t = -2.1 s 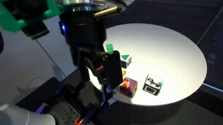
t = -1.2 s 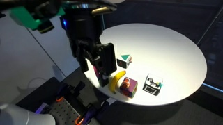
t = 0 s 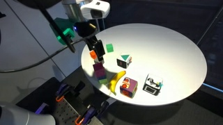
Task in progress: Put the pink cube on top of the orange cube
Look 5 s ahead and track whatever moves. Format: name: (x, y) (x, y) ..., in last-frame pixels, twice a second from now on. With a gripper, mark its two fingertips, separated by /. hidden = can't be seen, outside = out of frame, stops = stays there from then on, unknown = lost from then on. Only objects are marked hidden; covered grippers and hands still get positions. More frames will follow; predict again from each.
pink cube: (99, 70) (99, 70) (99, 70) (99, 70) (99, 70) (99, 68) (98, 60) (95, 48) (96, 47) (99, 48) (100, 49)
gripper: (101, 60)/(92, 51) (99, 66)/(93, 56) (100, 68)/(95, 58) (101, 70)/(97, 60) (101, 72)/(97, 63) (101, 71)/(98, 66) (100, 63)/(97, 58) (98, 49)/(92, 46) (98, 48)/(92, 45) (102, 49)/(97, 47) (103, 49)/(98, 47)

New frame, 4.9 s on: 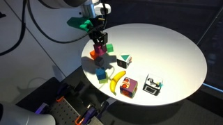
pink cube: (100, 49) (100, 49) (98, 48) (94, 48) (91, 50) (91, 49) (92, 48) (92, 48) (92, 49) stops
gripper: (103, 49)/(98, 47) (103, 49)/(98, 47) (101, 48)/(95, 46) (97, 48)/(91, 47) (93, 51)/(88, 49) (92, 50)/(87, 48) (94, 48)/(89, 46) (93, 49)/(89, 47) (94, 50)/(90, 48) (95, 49)/(91, 48) (96, 50)/(92, 48)

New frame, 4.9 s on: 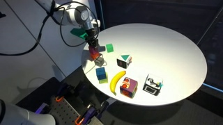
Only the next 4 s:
gripper: (95, 50)/(92, 48) (97, 50)/(90, 47) (95, 48)/(89, 44) (93, 41)/(86, 38) (95, 38)/(88, 34) (98, 42)/(89, 39) (95, 43)/(85, 39) (89, 37)/(79, 32) (81, 36)/(70, 31)

